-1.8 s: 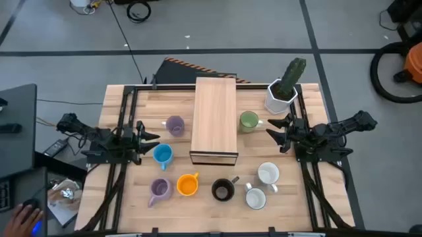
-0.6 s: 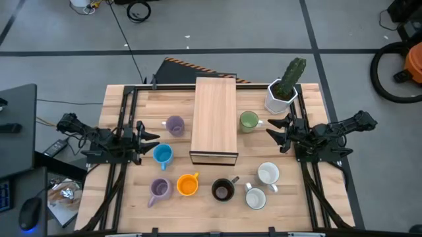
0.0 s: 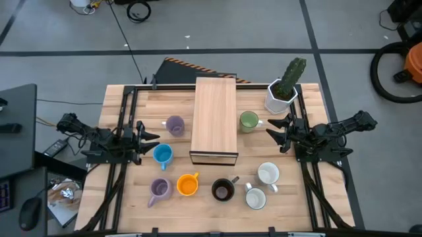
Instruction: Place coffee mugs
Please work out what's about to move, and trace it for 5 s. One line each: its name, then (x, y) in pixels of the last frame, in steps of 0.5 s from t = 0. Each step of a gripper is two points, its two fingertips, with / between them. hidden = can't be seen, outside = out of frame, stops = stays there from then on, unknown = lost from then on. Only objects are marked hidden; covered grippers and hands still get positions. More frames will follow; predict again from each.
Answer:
robot's left gripper: (160, 137)/(159, 143) (159, 136)/(158, 141) (158, 136)/(157, 142) (158, 139)/(157, 145) (158, 135)/(157, 141) (157, 133)/(156, 140) (157, 133)/(156, 140) (160, 131)/(160, 138) (160, 132)/(161, 138) (160, 130)/(161, 136) (159, 127)/(161, 133)
robot's right gripper: (266, 129)/(267, 120) (267, 125)/(269, 117) (270, 121)/(271, 114) (272, 115)/(275, 108) (272, 112)/(275, 106) (269, 111)/(273, 104) (267, 109)/(271, 103) (262, 112)/(267, 105) (265, 111)/(270, 106) (264, 111)/(269, 106) (269, 105)/(274, 99)

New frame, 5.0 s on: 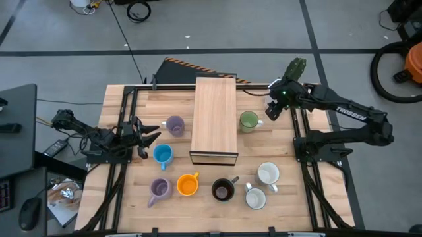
robot's right gripper: (269, 105)/(274, 99) (265, 119)/(268, 112) (260, 126)/(261, 118) (256, 128)/(258, 122) (257, 127)/(257, 123) (257, 126)/(257, 124) (257, 126)/(257, 124) (257, 127)/(257, 125) (258, 123)/(258, 121) (257, 122)/(257, 120) (257, 118)/(258, 116)

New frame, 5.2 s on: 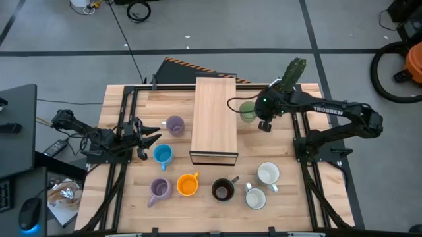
green mug with white handle: (249, 112) (253, 106) (249, 100) (246, 94) (240, 89) (229, 83) (228, 81) (229, 79) stops
robot's right gripper: (258, 116)/(259, 114) (263, 111)/(263, 109) (264, 102)/(265, 100) (264, 98)/(264, 96) (246, 90)/(246, 88) (237, 86)/(237, 84) (239, 83)/(239, 81) (239, 82)/(240, 80) (240, 82)/(241, 80) (240, 83)/(241, 78) (240, 83)/(241, 76)

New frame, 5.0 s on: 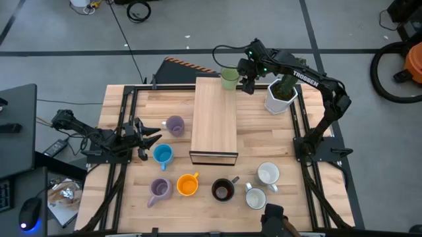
robot's left gripper: (161, 129)/(162, 135) (161, 129)/(162, 135) (161, 129)/(162, 135) (161, 131)/(161, 136) (162, 137)/(163, 142) (164, 145)/(165, 150) (162, 136)/(165, 140) (159, 139)/(162, 143) (161, 143)/(163, 148) (158, 150)/(160, 155) (157, 152)/(160, 156)
robot's right gripper: (240, 83)/(241, 76) (240, 79)/(243, 70) (248, 75)/(252, 66) (256, 87)/(260, 78) (252, 101)/(256, 92) (247, 108)/(251, 99) (244, 109)/(247, 99) (247, 115)/(249, 105) stops

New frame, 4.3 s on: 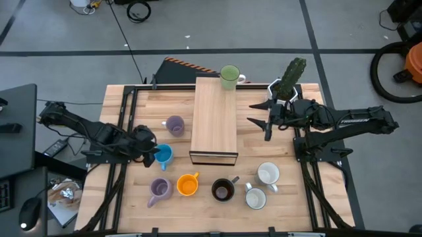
robot's left gripper: (158, 146)/(160, 150) (156, 154)/(159, 158) (156, 144)/(159, 148) (155, 130)/(158, 135) (168, 120)/(171, 125) (168, 120)/(172, 125) (167, 117)/(170, 120) (167, 116)/(170, 120) (161, 117)/(164, 120) (161, 121)/(163, 124) (163, 122)/(164, 126)

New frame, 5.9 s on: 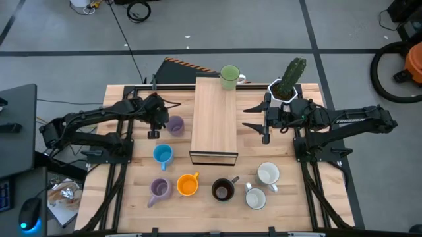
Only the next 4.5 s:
purple mug with white handle: (175, 126) (175, 127) (175, 127) (176, 127) (176, 126) (174, 123) (174, 104) (180, 80) (191, 77) (196, 77)
robot's left gripper: (166, 121)/(165, 125) (166, 125)/(166, 130) (165, 125)/(165, 129) (166, 127)/(166, 131) (167, 127)/(168, 130) (166, 125)/(166, 127) (164, 104)/(164, 107) (172, 83)/(173, 86) (183, 80)/(183, 82) (187, 79)/(187, 81)

